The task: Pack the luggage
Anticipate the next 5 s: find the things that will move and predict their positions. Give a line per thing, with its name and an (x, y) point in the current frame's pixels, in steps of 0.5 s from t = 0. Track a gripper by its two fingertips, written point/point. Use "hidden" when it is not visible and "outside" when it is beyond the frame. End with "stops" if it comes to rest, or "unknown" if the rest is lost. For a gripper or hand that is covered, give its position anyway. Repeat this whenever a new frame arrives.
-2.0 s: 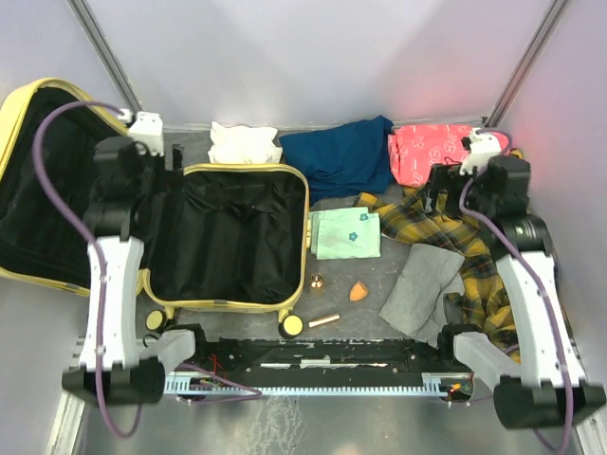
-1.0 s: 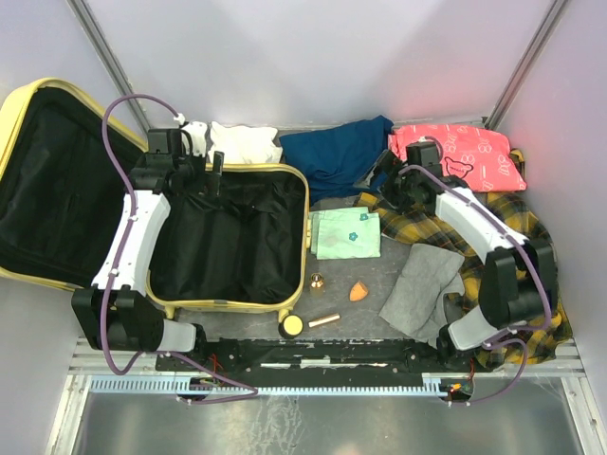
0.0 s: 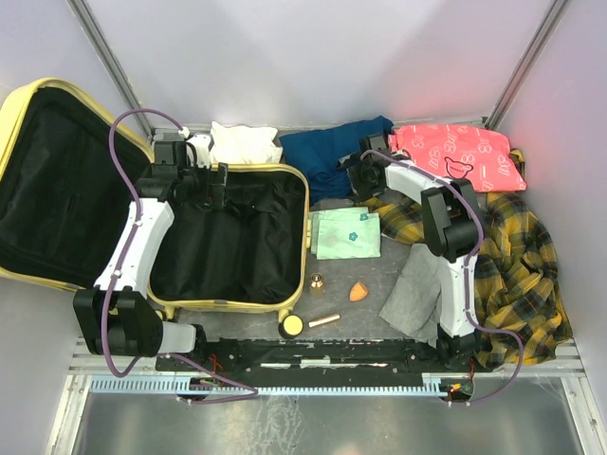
dark blue folded garment: (339, 158) (335, 155) (343, 157) (372, 171) (381, 176) (383, 175) (385, 167) (378, 160) (337, 152) (297, 144) (250, 175)
robot's left gripper: (195, 191)/(226, 196) (197, 190)/(227, 194) (218, 177)/(247, 185) (267, 155)/(295, 165) (321, 155)/(345, 158) (337, 172)/(352, 172) (355, 173)/(355, 173) (356, 143)/(356, 143) (336, 114)/(336, 114) (259, 135)/(259, 135) (196, 172)/(196, 172)
robot's right gripper: (338, 171)/(349, 195) (347, 172)/(347, 173) (360, 158)/(360, 158) (394, 167)/(394, 167) (407, 172)/(407, 172) (409, 172)/(409, 172) (409, 173)/(409, 173) (416, 153)/(416, 153) (405, 129)/(405, 129) (329, 149)/(329, 149) (272, 181)/(272, 181)

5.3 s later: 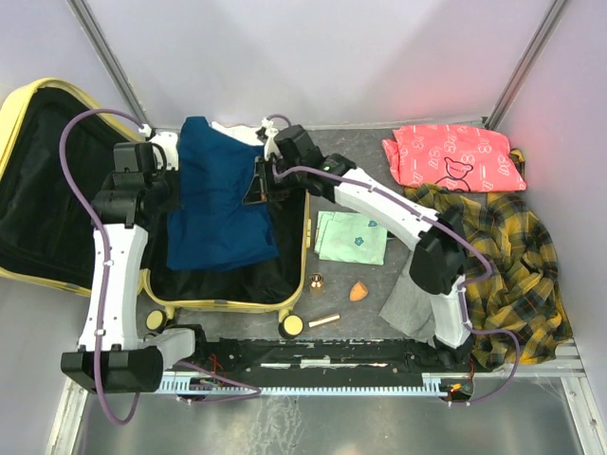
dark blue folded garment: (219, 201) (204, 229) (203, 240) stops
robot's left gripper: (177, 195)/(177, 195) (165, 219)/(165, 219) (166, 241)/(166, 241) (160, 239)/(176, 243) (146, 186)/(173, 195) (179, 194)/(189, 196) (182, 203)/(196, 204) (162, 185)/(190, 187) (157, 137)/(187, 142) (219, 137)/(243, 140) (237, 150)/(260, 152)
robot's right gripper: (246, 201)/(246, 201) (232, 229)/(232, 229) (233, 247)/(233, 247) (226, 246)/(243, 244) (236, 222)/(255, 210) (228, 254)/(235, 237) (232, 281)/(238, 256) (221, 262)/(229, 235) (259, 201)/(275, 177) (323, 176)/(345, 164) (343, 167)/(367, 159)

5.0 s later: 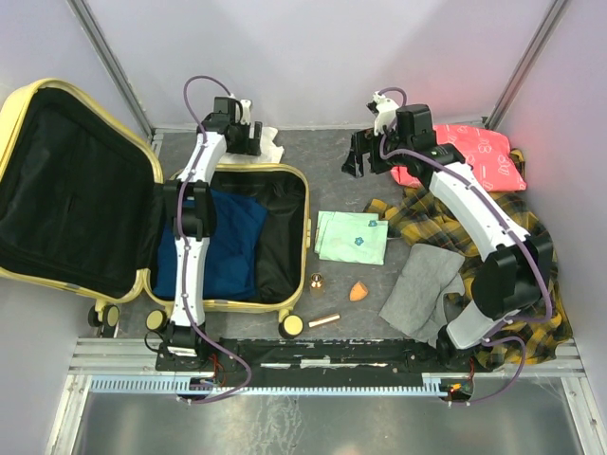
white folded garment: (245, 146) (284, 150) (334, 169) (356, 178) (362, 180) (362, 180) (363, 180) (364, 180) (363, 181) (348, 185) (328, 191)
robot's left gripper: (238, 151)/(260, 153) (274, 150)/(294, 155) (323, 164)/(339, 174) (350, 180)/(359, 200) (339, 165)/(363, 176) (329, 181)/(357, 177) (329, 195)/(355, 186) (335, 192)/(360, 181) (350, 178)/(353, 177) (359, 167)/(363, 167) (355, 135)/(358, 135)
robot's right gripper: (344, 167)/(368, 160) (363, 166)/(387, 162) (374, 171)/(399, 170) (386, 172)/(410, 172) (383, 173)/(404, 174) (380, 166)/(388, 166) (367, 167)/(372, 167) (369, 177)/(369, 177) (368, 183)/(368, 183) (387, 158)/(390, 158) (415, 144)/(420, 145)

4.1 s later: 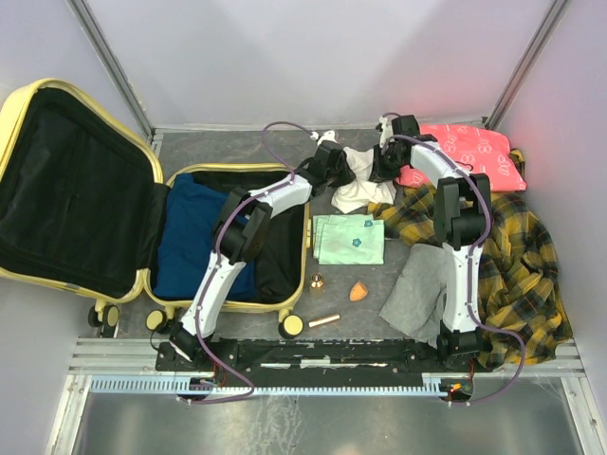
white folded garment: (362, 181) (342, 187) (322, 192) (302, 198) (280, 203) (278, 205) stops
robot's left gripper: (352, 177)/(355, 176) (363, 152)/(366, 152) (343, 143)/(346, 143) (287, 194)/(290, 193) (263, 202)/(266, 201) (265, 206)/(268, 205) (245, 196)/(273, 193) (254, 175)/(280, 181) (260, 176)/(285, 183) (256, 175)/(281, 182) (254, 172)/(279, 179)
robot's right gripper: (370, 182)/(371, 182) (398, 143)/(403, 144) (415, 147)/(421, 148) (414, 152)/(420, 153) (415, 151)/(421, 153) (415, 154)/(422, 155) (412, 164)/(434, 162) (426, 252)/(430, 226) (413, 288)/(395, 266) (414, 291)/(395, 277) (404, 282)/(404, 282)

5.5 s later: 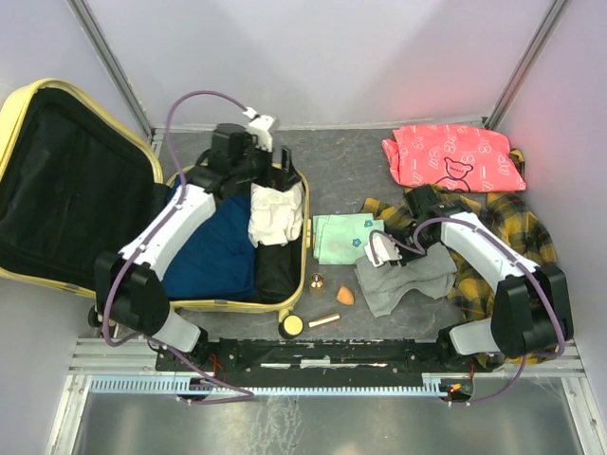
grey garment: (404, 275) (403, 273) (402, 273) (403, 276) (399, 241) (376, 207) (314, 219) (288, 242) (283, 251) (281, 254) (279, 257)
robot's left gripper: (275, 168)/(300, 178) (359, 203)/(376, 218) (393, 245)/(404, 260) (403, 262)/(407, 267) (414, 239)/(414, 239) (386, 196)/(386, 196) (305, 193)/(305, 193) (278, 236)/(278, 236) (257, 258)/(257, 258) (268, 262)/(268, 262) (254, 247)/(271, 249)
robot's right gripper: (397, 259)/(395, 254) (418, 250)/(423, 221) (432, 228)/(461, 209) (444, 200)/(482, 191) (455, 186)/(495, 183) (456, 184)/(497, 181) (453, 184)/(493, 181) (445, 189)/(483, 184) (441, 191)/(478, 186) stops

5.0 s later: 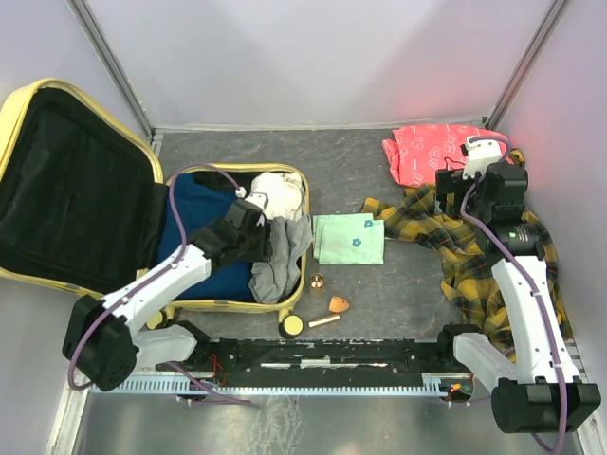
mint green flowered cloth: (348, 239) (348, 239) (348, 239) (348, 239) (348, 239) (345, 239) (372, 232) (383, 244) (384, 245) (382, 236) (378, 209)
robot's left gripper: (254, 249)/(270, 251) (287, 223)/(292, 226) (288, 246)/(290, 247) (279, 207)/(296, 219) (276, 194)/(294, 206) (271, 189)/(291, 201) (306, 199)/(324, 214) (332, 225)/(354, 232) (343, 236)/(359, 239) (356, 238)/(356, 238) (346, 203)/(346, 203)
robot's right gripper: (439, 191)/(476, 185) (436, 191)/(472, 185) (431, 193)/(466, 186) (397, 223)/(419, 220) (372, 248)/(392, 249) (369, 245)/(374, 246) (396, 236)/(396, 236) (410, 249)/(410, 249) (409, 250)/(409, 250) (407, 251)/(407, 251) (405, 222)/(405, 222)

